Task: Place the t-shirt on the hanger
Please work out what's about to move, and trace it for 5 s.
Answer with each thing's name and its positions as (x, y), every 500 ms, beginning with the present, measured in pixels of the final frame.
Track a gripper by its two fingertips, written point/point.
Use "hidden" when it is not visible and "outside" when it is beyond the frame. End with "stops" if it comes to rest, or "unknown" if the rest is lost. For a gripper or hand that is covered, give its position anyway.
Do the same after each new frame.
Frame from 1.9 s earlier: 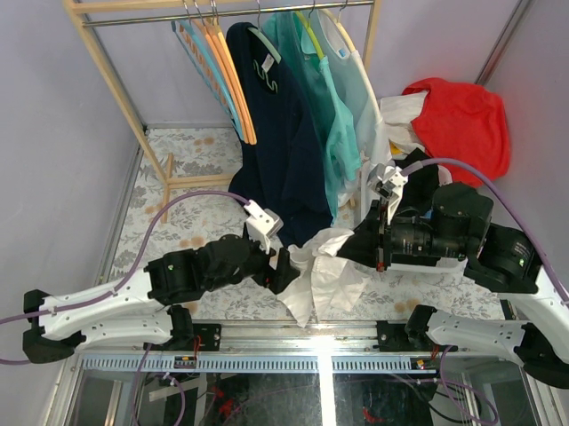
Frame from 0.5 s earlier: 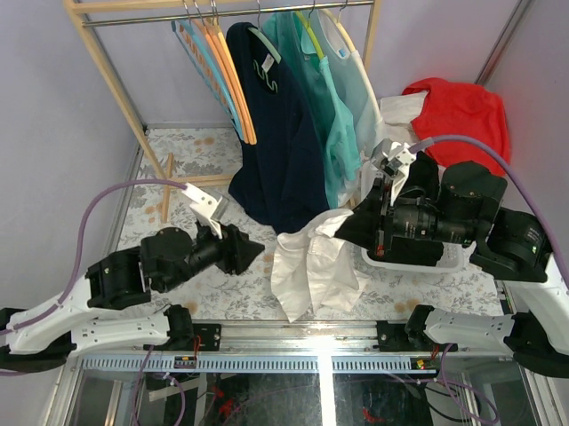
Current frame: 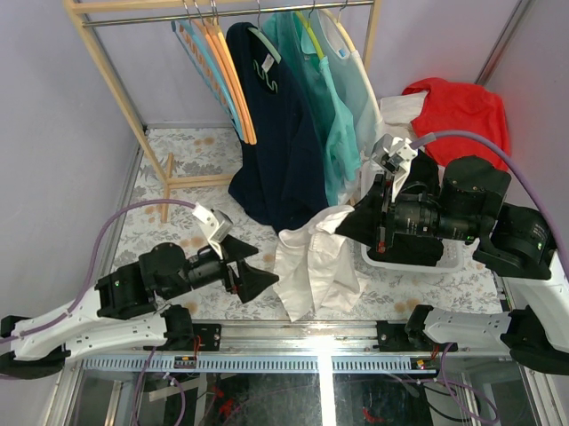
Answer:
white t-shirt: (317, 262) (318, 264) (322, 262) (318, 260) (288, 243) (250, 223) (242, 236) (241, 256) (244, 262) (246, 258) (241, 255)
robot's left gripper: (264, 253)/(282, 278) (282, 258)/(301, 284) (291, 264)/(295, 270) (291, 257)/(291, 257) (260, 217)/(260, 217) (187, 170)/(187, 170) (185, 163)/(185, 163) (235, 196)/(235, 196) (280, 210)/(280, 210) (262, 178)/(262, 178) (250, 173)/(250, 173)
robot's right gripper: (328, 224)/(328, 224) (330, 225)/(330, 225) (341, 227)/(341, 227) (342, 231)/(342, 231) (319, 231)/(319, 231) (280, 210)/(280, 210) (279, 228)/(279, 228) (298, 262)/(307, 249) (307, 261)/(316, 247) (294, 278)/(304, 264) (260, 295)/(276, 278)

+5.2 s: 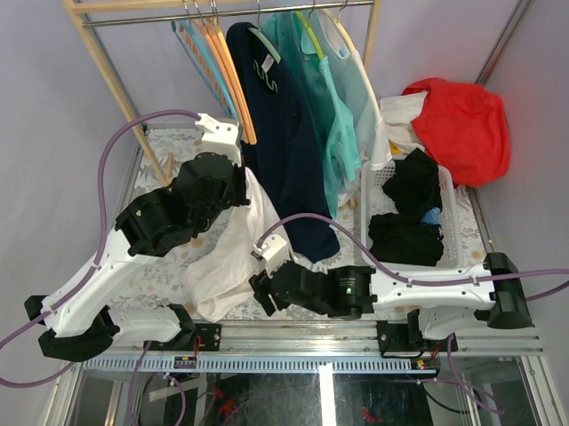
white t-shirt: (238, 254) (239, 254) (247, 259) (255, 262) (262, 264) (261, 264) (257, 266) (255, 267) (257, 267) (264, 262) (264, 259)
robot's left gripper: (247, 174)/(247, 174) (244, 175)/(244, 175) (239, 177)/(239, 177) (251, 189)/(251, 189) (256, 191)/(256, 191) (257, 191)/(257, 191) (253, 194)/(253, 194) (253, 198)/(253, 198) (255, 199)/(255, 199) (258, 197)/(258, 197) (248, 154)/(248, 154)
robot's right gripper: (254, 294)/(272, 277) (265, 275)/(265, 275) (285, 258)/(285, 258) (315, 263)/(323, 261) (316, 251)/(324, 245) (291, 280)/(304, 266) (274, 257)/(291, 246) (262, 241)/(278, 235) (283, 231)/(285, 230) (305, 223)/(305, 223) (287, 219)/(287, 219)

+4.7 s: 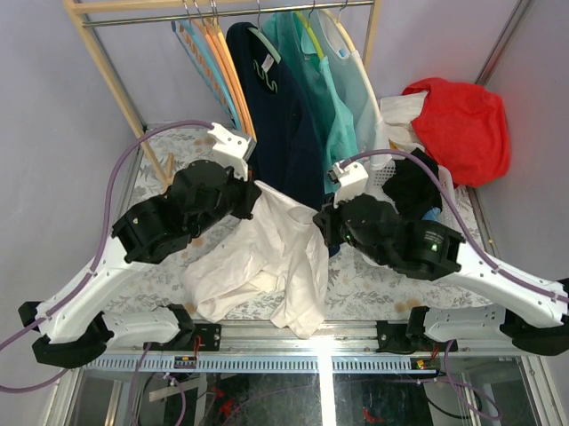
white t-shirt: (267, 260) (261, 257) (256, 255) (251, 250) (227, 236) (212, 235) (235, 264) stops
robot's left gripper: (261, 187)/(261, 187) (210, 114)/(210, 114) (236, 200)/(236, 200) (236, 208)/(236, 208) (193, 156)/(193, 156) (182, 160)/(182, 160) (218, 217)/(218, 217) stops
robot's right gripper: (313, 218)/(313, 218) (259, 189)/(259, 189) (287, 247)/(287, 247) (291, 241)/(291, 241) (251, 214)/(251, 214) (239, 234)/(239, 234) (273, 259)/(273, 259) (275, 258)/(275, 258) stops

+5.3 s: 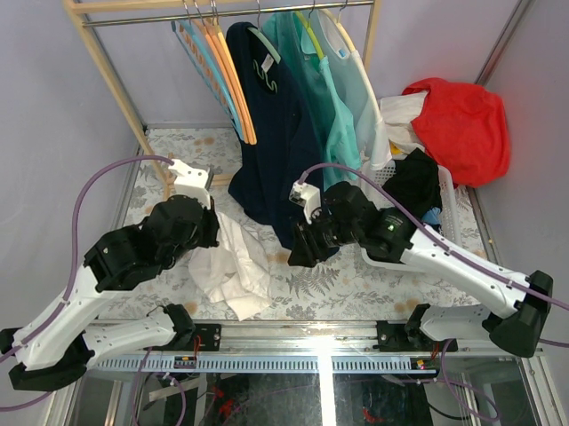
robot's right gripper: (288, 262)/(295, 254) (258, 170)/(271, 159) (240, 112)/(258, 104) (234, 106)/(250, 99) (246, 98)/(264, 91) (248, 84)/(264, 79) (241, 90)/(256, 84) (235, 98)/(250, 92) (237, 105)/(253, 98) (236, 95)/(254, 88) (229, 100)/(247, 93)

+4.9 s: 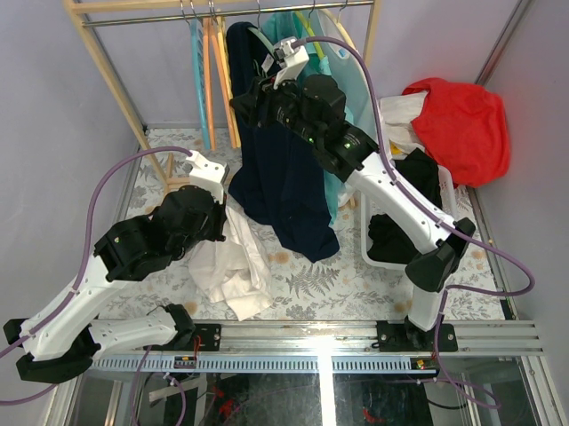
yellow wavy-bar hanger: (228, 75) (227, 75) (226, 75) (224, 73) (224, 72) (228, 71) (234, 71) (238, 68) (243, 66) (248, 65) (255, 72)
robot's left gripper: (227, 212)/(227, 212) (227, 212)/(227, 212) (226, 210)/(226, 210) (225, 210)/(225, 210) (223, 210)/(223, 210) (220, 211)/(220, 211) (220, 211)/(220, 211) (219, 211)/(219, 211) (218, 212)/(218, 212) stops
robot's right gripper: (230, 101)/(247, 94) (229, 98)/(246, 91) (228, 98)/(241, 93) (223, 103)/(240, 96) (211, 106)/(232, 99) (226, 106)/(247, 100) (237, 94)/(256, 89) (243, 82)/(259, 78) (241, 87)/(246, 85) (246, 86)/(250, 85) (258, 92)/(262, 91)

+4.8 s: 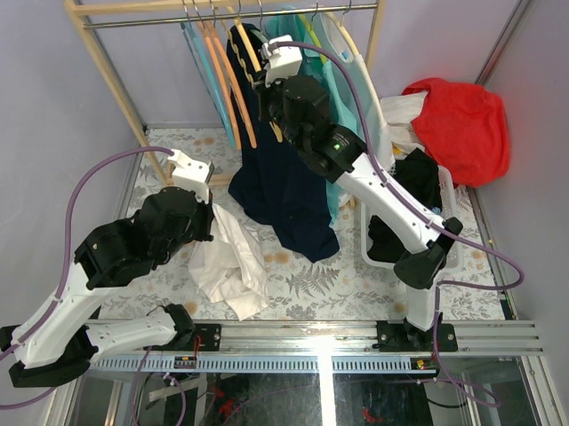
white t-shirt: (230, 262) (230, 261) (231, 259) (233, 255) (235, 253) (235, 251) (238, 249) (241, 247) (239, 244) (239, 238) (239, 230)
yellow wavy-bar hanger: (252, 69) (260, 79) (299, 126) (351, 205) (352, 255) (348, 261) (348, 250) (347, 240) (340, 237) (335, 232) (330, 226)
robot's left gripper: (215, 209)/(215, 209) (217, 209)/(217, 209) (225, 204)/(225, 204) (244, 194)/(244, 194) (247, 180)/(247, 180) (247, 176)/(247, 176) (246, 175)/(246, 175) (248, 176)/(248, 176) (246, 172)/(246, 172) (245, 167)/(245, 167) (244, 160)/(244, 160)
robot's right gripper: (254, 87)/(258, 86) (265, 99)/(269, 97) (315, 153)/(318, 151) (391, 244)/(393, 241) (382, 282)/(384, 280) (378, 286)/(379, 284) (374, 275)/(376, 273) (370, 261)/(372, 259) (361, 264)/(362, 262) (361, 259)/(363, 257) (343, 258)/(345, 256)

